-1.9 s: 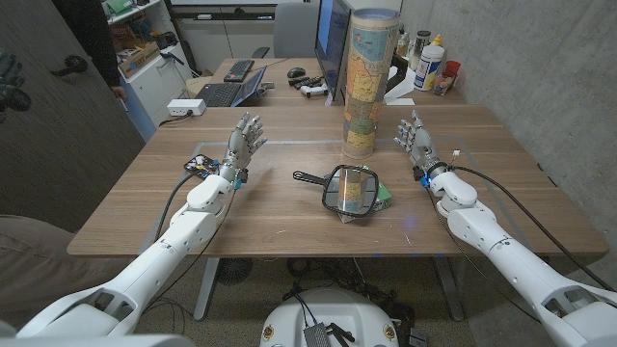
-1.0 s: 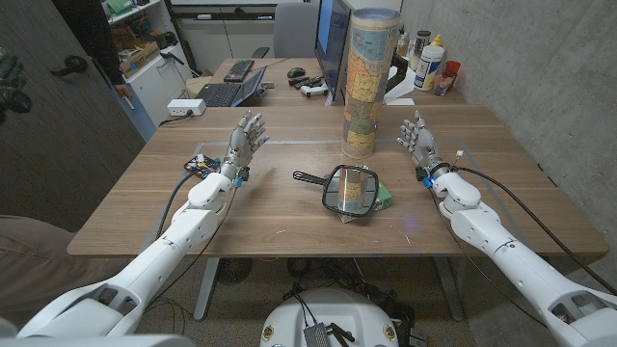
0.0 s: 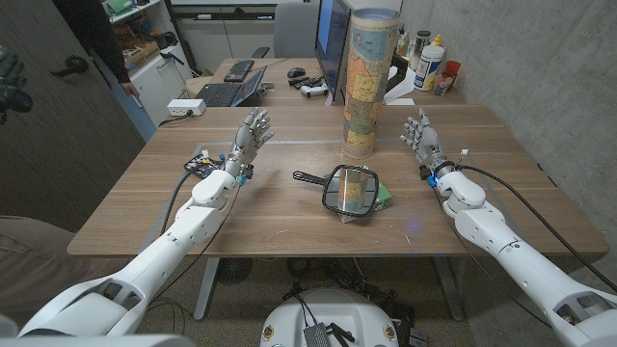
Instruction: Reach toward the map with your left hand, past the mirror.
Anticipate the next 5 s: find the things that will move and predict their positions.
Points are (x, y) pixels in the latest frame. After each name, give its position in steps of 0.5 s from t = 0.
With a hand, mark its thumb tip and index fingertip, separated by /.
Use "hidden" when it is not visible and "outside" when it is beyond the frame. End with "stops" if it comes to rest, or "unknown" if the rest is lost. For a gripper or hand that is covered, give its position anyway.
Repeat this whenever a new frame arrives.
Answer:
left robot hand: (256, 108)/(266, 112) (261, 109)/(270, 112) (268, 108)/(275, 111) (279, 107)/(281, 109) (286, 109)/(284, 107) (292, 112)/(288, 105) (299, 114)/(292, 102) (304, 116)/(294, 99) (307, 117)/(296, 97) (311, 119)/(300, 96) (316, 119)/(303, 94)

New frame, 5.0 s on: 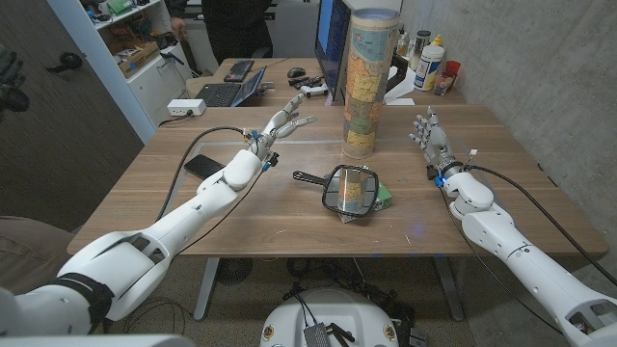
left robot hand: (316, 119)/(303, 94) (316, 119)/(304, 93) (318, 119)/(307, 93) (322, 119)/(309, 93) (324, 119)/(311, 93) (326, 119)/(314, 93) (329, 119)/(317, 93) (331, 119)/(320, 93) (335, 118)/(322, 93) (337, 119)/(324, 93) (340, 118)/(327, 93)

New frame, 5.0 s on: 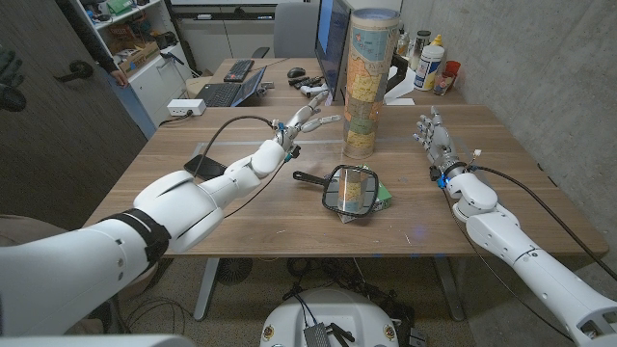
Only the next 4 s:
left robot hand: (340, 118)/(327, 93) (343, 118)/(329, 92) (344, 118)/(331, 92) (347, 119)/(333, 93) (350, 119)/(337, 93) (353, 119)/(340, 93) (355, 120)/(341, 95) stops

